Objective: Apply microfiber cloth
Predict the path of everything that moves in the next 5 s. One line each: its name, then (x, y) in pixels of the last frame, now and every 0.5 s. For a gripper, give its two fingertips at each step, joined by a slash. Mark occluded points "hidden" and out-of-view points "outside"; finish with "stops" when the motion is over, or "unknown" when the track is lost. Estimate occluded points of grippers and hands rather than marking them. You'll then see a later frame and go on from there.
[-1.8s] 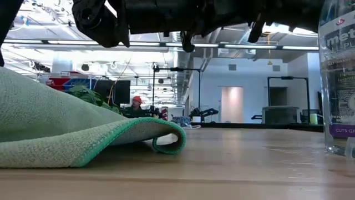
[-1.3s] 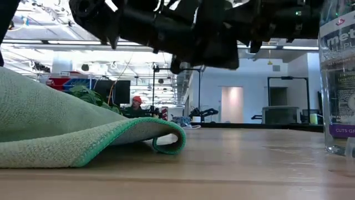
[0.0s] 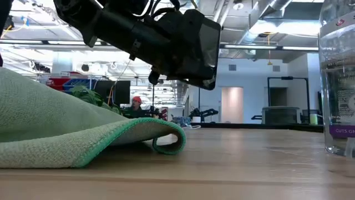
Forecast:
green microfiber cloth: (69, 123) (69, 123) (69, 123) (69, 123) (69, 123) (69, 123) (69, 123) (69, 123) (71, 122) (80, 120) (92, 119)
clear spray bottle: (353, 58) (329, 58) (306, 58) (277, 58) (263, 58) (262, 58) (262, 58) (262, 58) (265, 60) (268, 62) (268, 62)
black smartphone: (205, 53) (202, 39) (199, 25) (186, 10) (165, 20) (156, 18) (128, 4) hidden hidden hidden hidden
left gripper: (205, 72)/(210, 68) (201, 59)/(206, 55) (197, 47)/(202, 42) (184, 33)/(187, 27) (161, 41)/(165, 35) (153, 39)/(156, 33) (126, 21)/(128, 16) outside outside outside outside
right gripper: outside outside outside outside (258, 1)/(266, 11) outside outside outside outside (90, 120)/(99, 123) (114, 114)/(120, 116)

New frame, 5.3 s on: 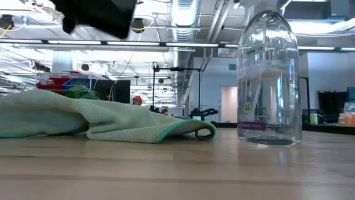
green microfiber cloth: (92, 119) (92, 119) (92, 119) (92, 119) (98, 119) (130, 122) (140, 123) stops
clear spray bottle: (268, 62) (268, 62) (268, 62) (260, 64) (257, 65) (257, 65) (256, 65) (256, 64) (256, 62) (256, 60) (275, 55)
black smartphone: (118, 3) (171, 43) (180, 49) (174, 50) (166, 75) (188, 89) (198, 58) (199, 50) (199, 51) (199, 53) (198, 55)
left gripper: (115, 22)/(118, 17) (169, 61)/(172, 57) (181, 69)/(183, 64) (176, 69)/(178, 64) (168, 100)/(165, 95) (190, 113)/(188, 107) (199, 77)/(201, 73) (199, 69)/(203, 64) (198, 70)/(202, 65) (197, 71)/(202, 67) (197, 73)/(201, 69)
right gripper: outside outside (312, 26)/(319, 28) (279, 14)/(283, 23) (266, 10)/(268, 21) (266, 11)/(268, 22) (263, 4)/(249, 16) (263, 2)/(244, 13) (265, 2)/(244, 12) (266, 2)/(244, 11) (241, 4)/(239, 16)

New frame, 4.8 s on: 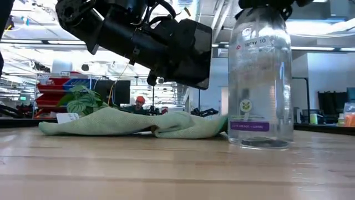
clear spray bottle: (260, 59) (298, 50) (286, 57) (278, 58) (270, 58) (261, 58) (278, 57) (286, 56) (242, 58) (229, 59) (220, 60)
black smartphone: (199, 55) (198, 54) (198, 54) (199, 50) (199, 46) (200, 42) (199, 43) (198, 44) (200, 44) (196, 40) (190, 37)
left gripper: (197, 73)/(201, 69) (196, 73)/(201, 68) (196, 73)/(201, 68) (198, 69)/(202, 64) (199, 65)/(203, 61) (201, 61)/(204, 57) (200, 63)/(203, 58) (199, 63)/(202, 59) (200, 64)/(204, 59) (196, 60)/(199, 55) (190, 55)/(193, 51)
right gripper: (241, 4)/(239, 16) outside outside outside outside (252, 0)/(239, 7) outside outside (240, 32)/(236, 19) (232, 27)/(234, 13) (226, 11)/(230, 14)

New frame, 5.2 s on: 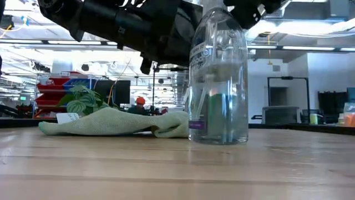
clear spray bottle: (218, 60) (218, 60) (220, 60) (225, 58) (227, 58) (224, 58) (220, 59) (225, 60) (230, 63) (239, 66) (267, 68)
black smartphone: (187, 35) (187, 34) (187, 32) (187, 32) (187, 32) (187, 32) (187, 36) (183, 45) (176, 57) (171, 68) (174, 79)
left gripper: (187, 54)/(191, 49) (187, 53)/(191, 48) (187, 50)/(191, 45) (187, 50)/(191, 45) (187, 50)/(191, 46) (187, 50)/(191, 46) (187, 54)/(190, 50) (182, 65)/(186, 60) (174, 76)/(177, 71) (167, 87)/(171, 83) (170, 98)/(172, 93)
right gripper: (224, 3)/(227, 16) (211, 4)/(215, 13) (222, 2)/(214, 11) (225, 0)/(208, 11) (226, 0)/(208, 11) (223, 0)/(212, 11) (224, 10)/(223, 12) (229, 19)/(232, 12) (224, 10)/(229, 9) (224, 3)/(232, 7) (248, 12)/(255, 13)

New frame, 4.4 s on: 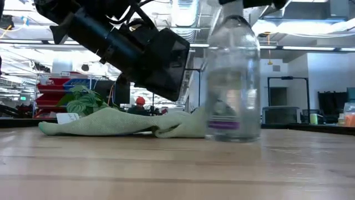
green microfiber cloth: (141, 123) (144, 124) (146, 124) (142, 124) (139, 124) (135, 124) (111, 124) stops
clear spray bottle: (233, 65) (262, 68) (290, 71) (305, 74) (311, 76) (311, 76) (311, 76) (318, 76) (323, 76) (327, 76) (331, 76)
black smartphone: (170, 66) (173, 77) (176, 88) (173, 89) (171, 88) (169, 86) (132, 85) (135, 79) (139, 80) (143, 81) (146, 82)
left gripper: (167, 85)/(170, 81) (169, 96)/(172, 91) (172, 107)/(174, 102) (168, 108)/(171, 103) (166, 108)/(169, 102) (163, 107)/(166, 102) (135, 111)/(133, 105) (144, 106)/(141, 102) (147, 105)/(144, 101) (150, 103)/(146, 100) (151, 101)/(146, 98)
right gripper: (220, 2)/(227, 6) (243, 11)/(250, 12) (267, 19)/(273, 18) (284, 15)/(290, 13) (293, 10)/(300, 8) outside (171, 84)/(175, 86) (162, 113)/(165, 113) (159, 107)/(163, 108) (156, 102)/(160, 103) (153, 99)/(157, 100)

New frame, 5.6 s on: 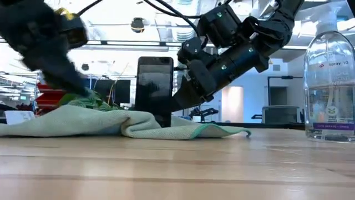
green microfiber cloth: (114, 124) (130, 121) (152, 118) (158, 117) (138, 118) (124, 121) stops
black smartphone: (154, 93) (154, 93) (157, 94) (158, 94) (157, 94) (160, 94) (163, 65) (159, 57) (157, 52) stops
left gripper: (89, 94)/(83, 91) (68, 127)/(71, 118) (132, 127)/(128, 115) (148, 128)/(146, 114) (92, 125)/(85, 115) (72, 93)/(63, 92) (112, 67)/(105, 70) (129, 65)/(126, 74) (154, 59)/(147, 70) (160, 61)/(155, 67) (156, 61)/(151, 66)
right gripper: (154, 109)/(158, 108) (154, 109)/(158, 108) (159, 109)/(162, 108) (162, 109)/(165, 108) (162, 110)/(165, 108) (161, 108)/(165, 107) (170, 80)/(174, 79) (168, 72)/(172, 73) (166, 67)/(171, 68) stops

